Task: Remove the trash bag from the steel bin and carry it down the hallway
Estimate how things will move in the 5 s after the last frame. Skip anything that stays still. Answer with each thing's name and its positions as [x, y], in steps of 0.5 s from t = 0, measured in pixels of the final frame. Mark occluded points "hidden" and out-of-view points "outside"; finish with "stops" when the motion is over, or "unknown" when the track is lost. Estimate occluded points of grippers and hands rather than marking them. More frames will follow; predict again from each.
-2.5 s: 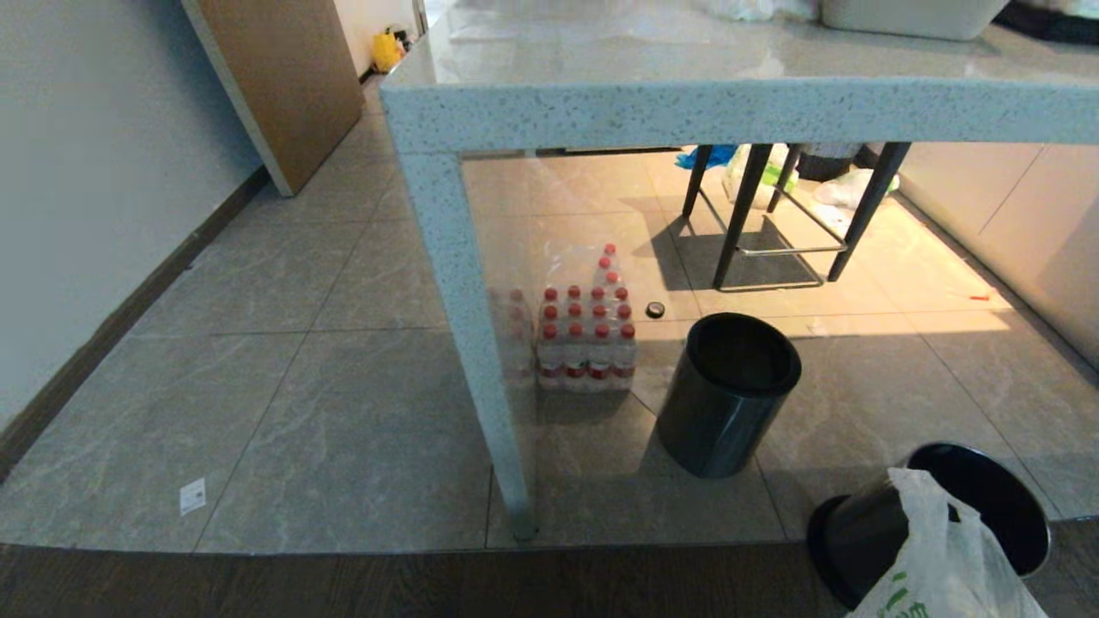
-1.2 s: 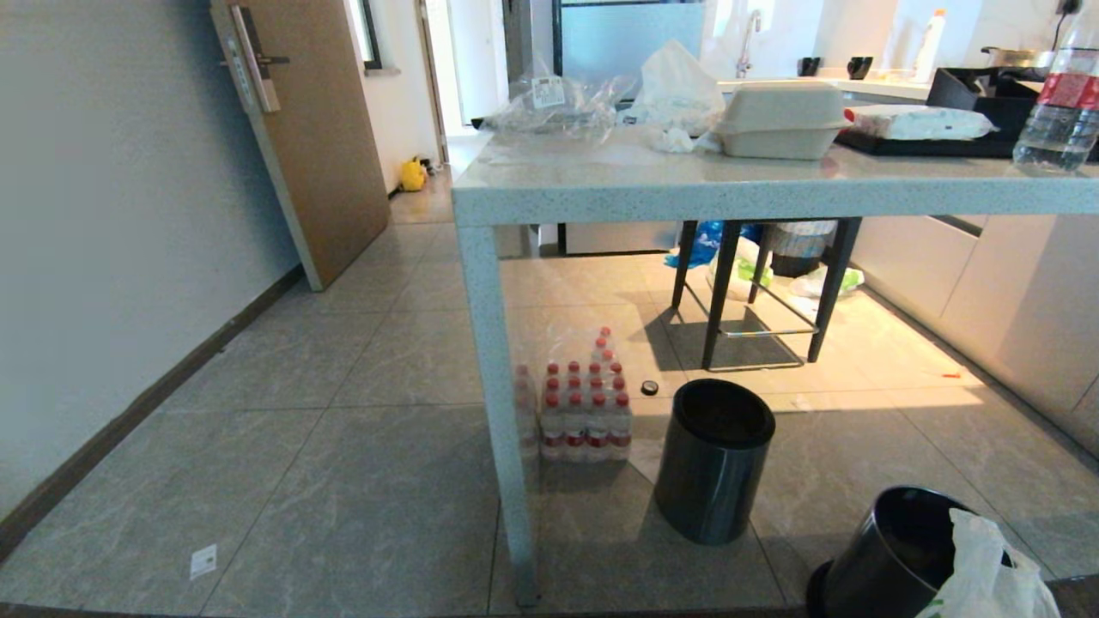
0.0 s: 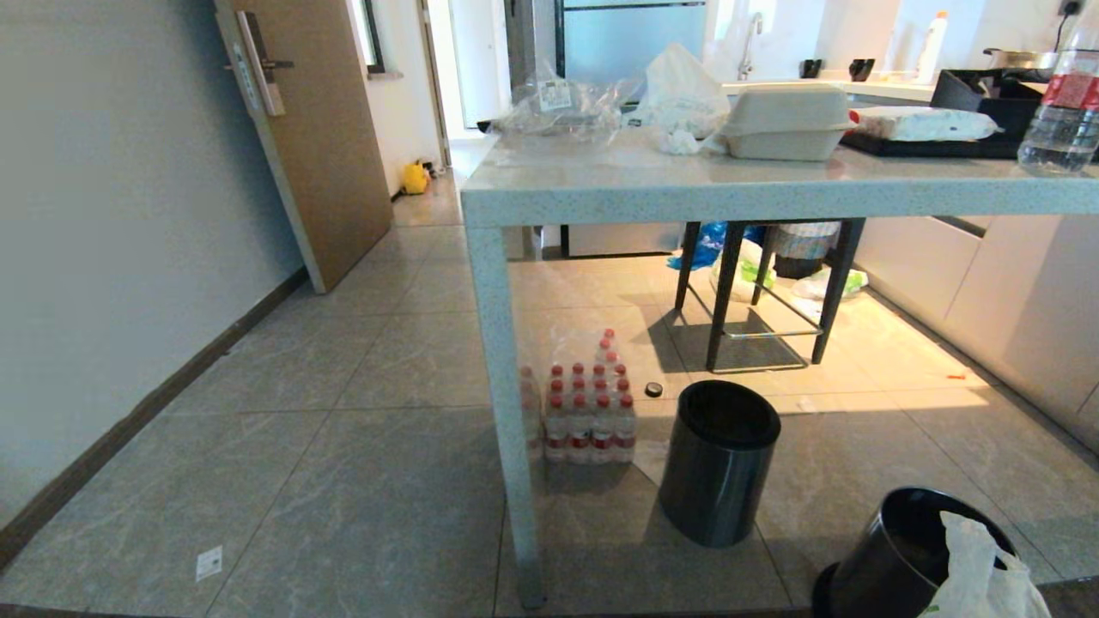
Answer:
white plastic trash bag: [986, 580] [981, 579] [977, 579] [975, 579] [973, 579] [966, 578] [949, 576] [946, 576] [961, 578] [976, 580] [999, 595]

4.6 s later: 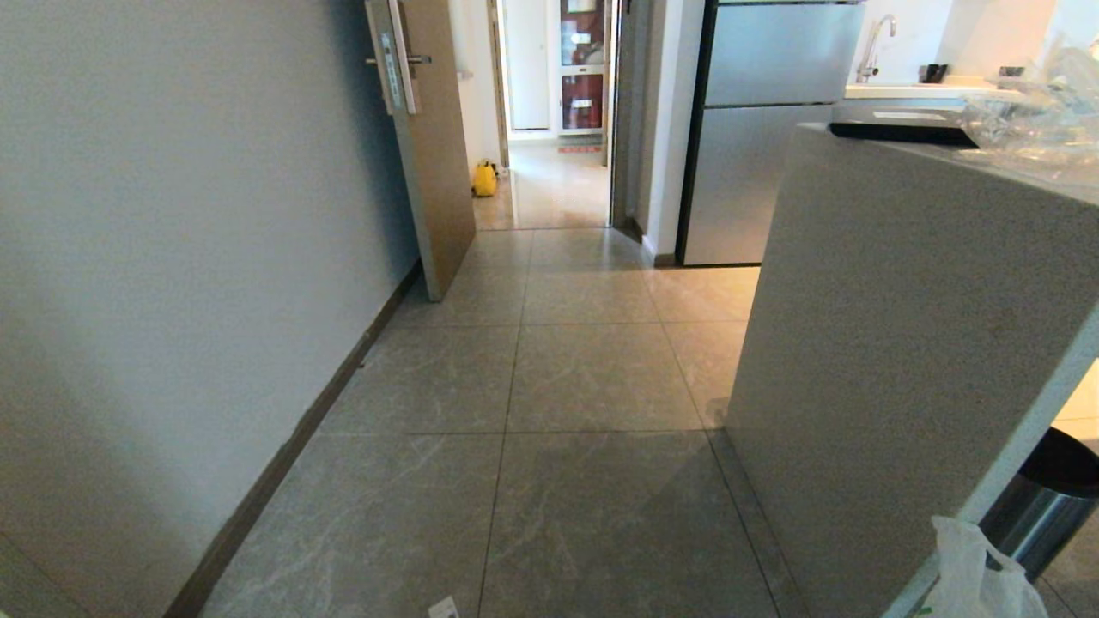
white plastic trash bag: [979, 580] [1003, 598] [1015, 604] hidden hidden hidden hidden hidden hidden hidden [991, 591]

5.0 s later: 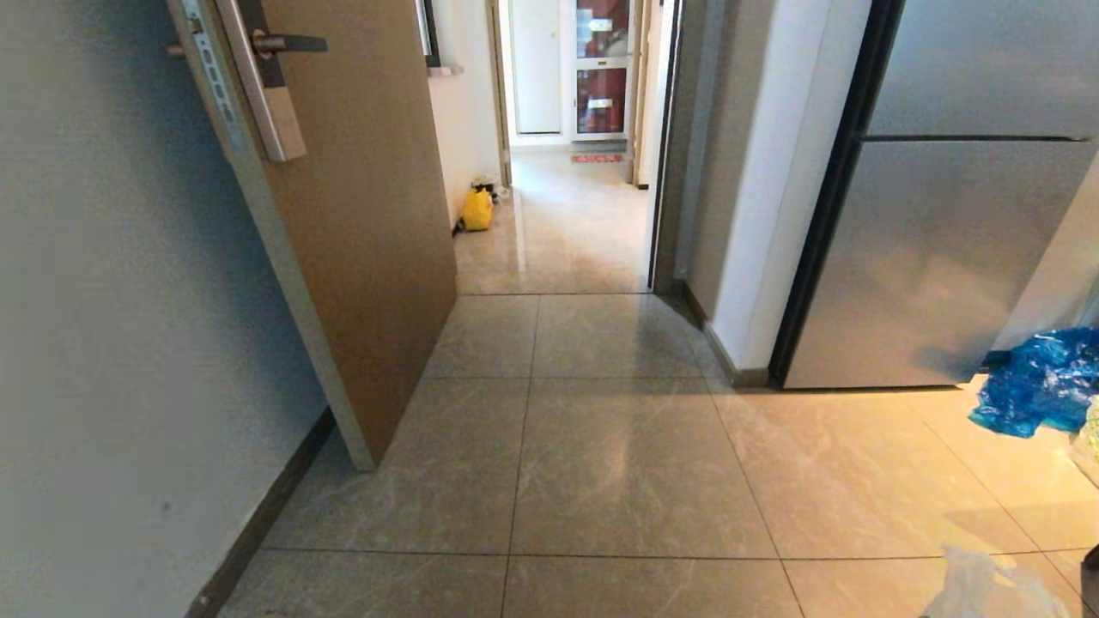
white plastic trash bag: [991, 591] [999, 591] [1008, 592] [1023, 594] [1021, 592] stops

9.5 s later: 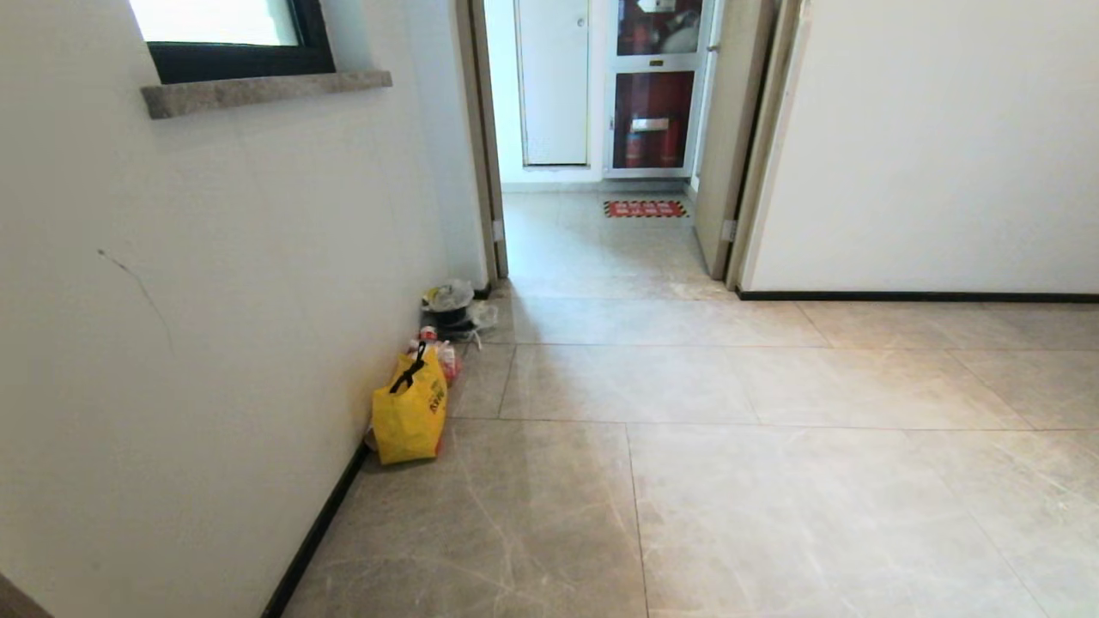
white plastic trash bag: hidden hidden [999, 592] [1031, 596] [1008, 591] [1028, 593] [996, 584] [1006, 585] [1012, 587] stops

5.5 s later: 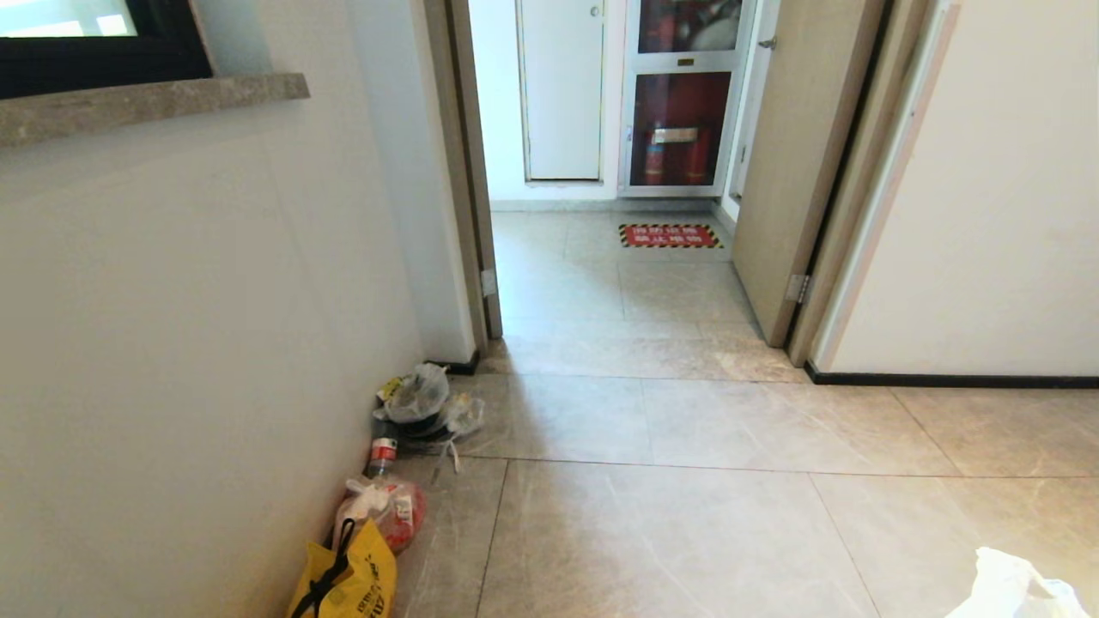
white plastic trash bag: [1015, 591] [995, 586] [990, 582] [1035, 591] [1019, 591] [1012, 589] [997, 585] [1032, 591] [1015, 586] [998, 582] [975, 579]

